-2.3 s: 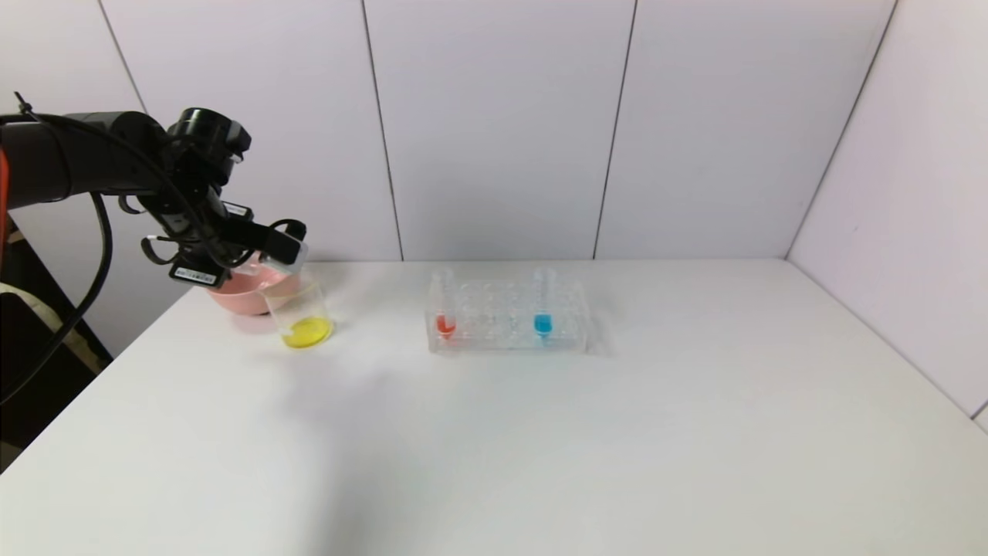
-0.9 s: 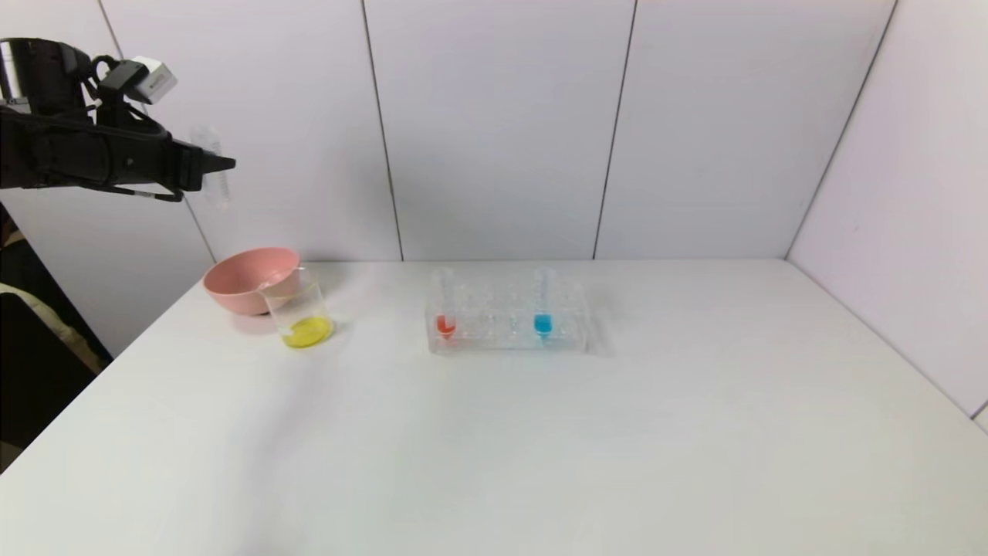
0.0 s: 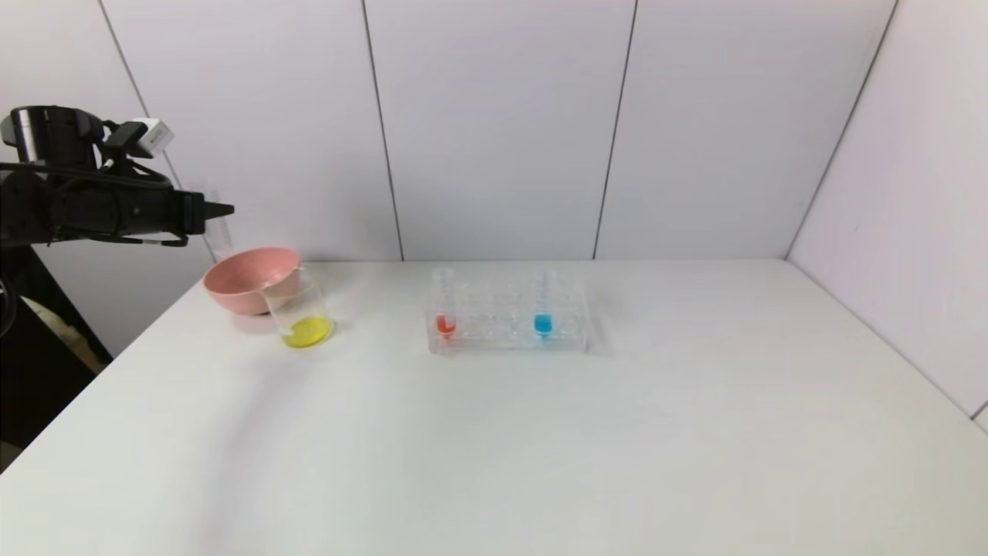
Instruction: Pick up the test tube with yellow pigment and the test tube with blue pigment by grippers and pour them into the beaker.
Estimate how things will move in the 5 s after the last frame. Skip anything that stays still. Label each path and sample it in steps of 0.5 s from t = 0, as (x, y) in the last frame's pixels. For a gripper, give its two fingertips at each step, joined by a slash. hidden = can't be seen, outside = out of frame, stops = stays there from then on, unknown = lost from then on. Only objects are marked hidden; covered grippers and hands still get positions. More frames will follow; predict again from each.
empty clear test tube: (215, 219) (242, 282) (267, 278) stops
robot's left gripper: (215, 207)/(228, 209) (205, 210)/(237, 213) (195, 207)/(246, 213) (163, 133)/(222, 139) (86, 58)/(162, 55) (32, 94)/(127, 87) (66, 221)/(162, 225) (141, 258)/(224, 264) (231, 272)/(305, 277) (352, 263)/(425, 271) (430, 270)/(504, 278)

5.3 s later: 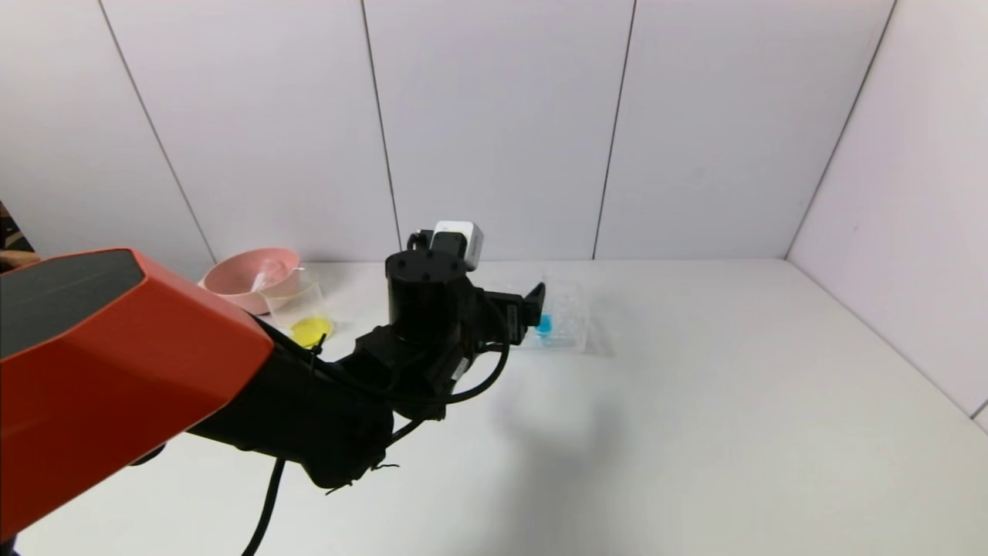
test tube with blue pigment: (543, 306) (543, 306) (543, 306) hidden hidden hidden hidden hidden hidden hidden (431, 179)
robot's left gripper: (463, 279)/(534, 285) (490, 288)/(558, 295) (506, 286)/(571, 291) (507, 279)/(569, 280) (507, 284)/(565, 286) (528, 283)/(546, 284) (529, 281)/(543, 281) (533, 267)/(548, 268) (540, 253)/(557, 254) (531, 228)/(548, 228) (445, 170)/(463, 169)

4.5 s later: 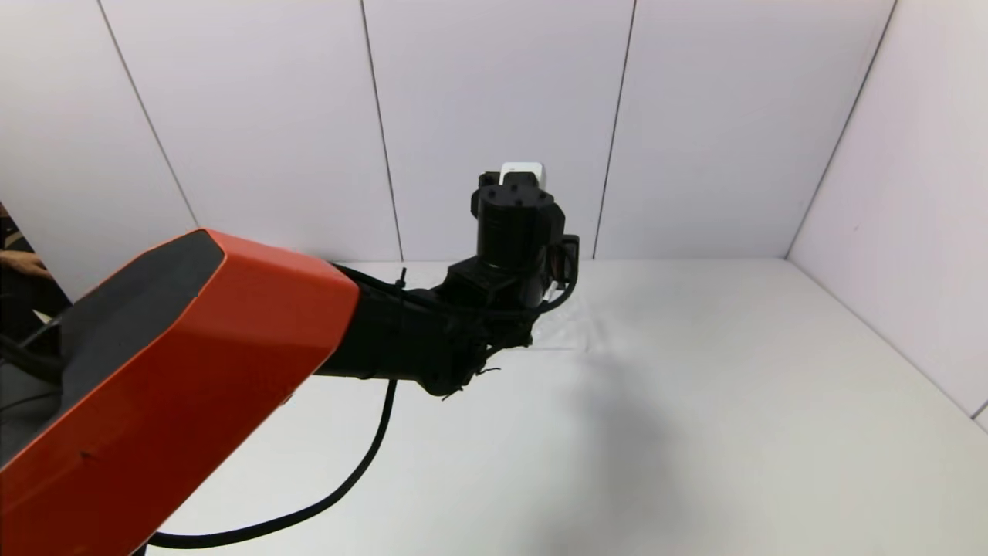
test tube with blue pigment: hidden (431, 179) (352, 184) (254, 190) (164, 195) (142, 200) (146, 208) (162, 228) (186, 235) (212, 220) (219, 208)
robot's left gripper: (533, 230)/(550, 231) (452, 173)/(469, 173) (354, 155)/(372, 153) (242, 170)/(260, 168) (156, 181)/(174, 178) (134, 187)/(153, 184) (135, 192)/(154, 189) (155, 212)/(172, 210) (180, 224)/(195, 223) (218, 203)/(230, 207) (223, 192)/(232, 200)

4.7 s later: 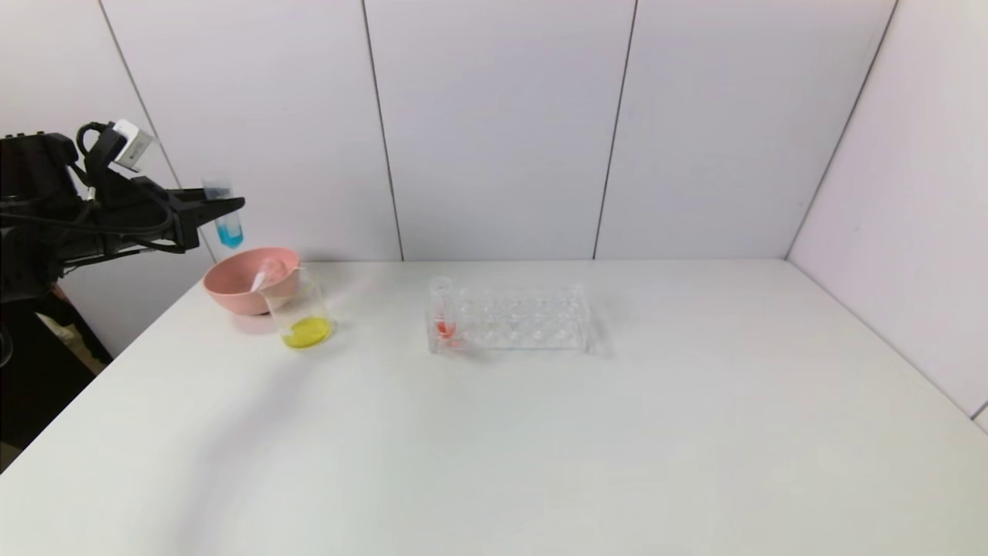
test tube with blue pigment: (224, 210) (215, 206) (212, 243) (207, 248) (214, 243) (221, 238) (228, 235) (235, 236) (239, 237) stops
robot's left gripper: (226, 196)/(236, 202) (221, 192)/(227, 202) (223, 232)/(226, 244) (217, 239)/(218, 253) (227, 236)/(226, 251) (231, 227)/(230, 243) (239, 230)/(238, 245) (246, 231)/(244, 246) (249, 232)/(247, 247) stops

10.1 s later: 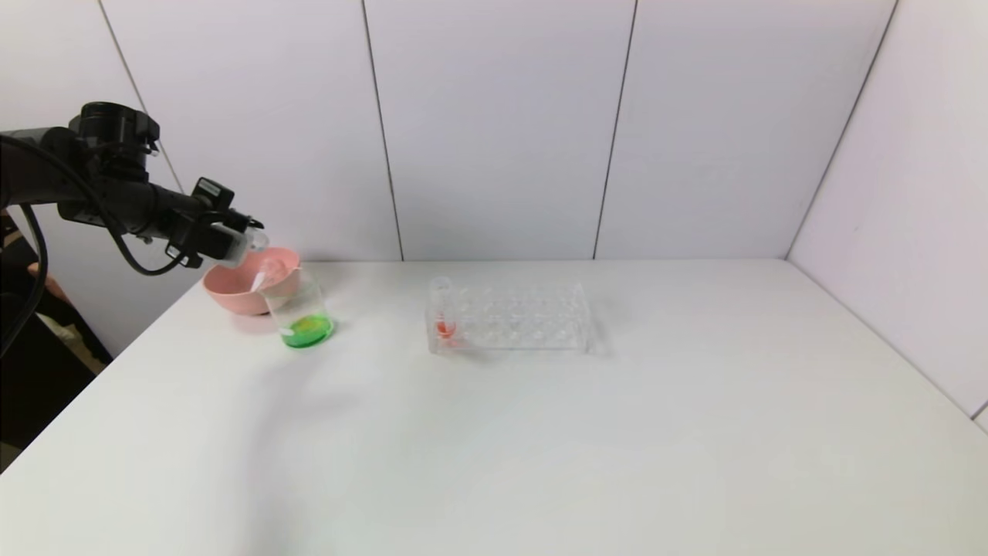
test tube with blue pigment: (247, 238) (247, 237) (238, 225) (216, 216) (206, 218) (209, 217) (215, 212) (220, 206) (222, 220) (230, 243) (245, 272)
robot's left gripper: (255, 228)/(249, 242) (255, 229)/(248, 243) (246, 222)/(244, 237) (223, 204)/(229, 217) (214, 200)/(225, 207) (214, 210)/(226, 210) (213, 200)/(225, 200) (219, 192)/(231, 192) (220, 206)/(232, 206) (218, 215)/(233, 215) (201, 214)/(247, 212)

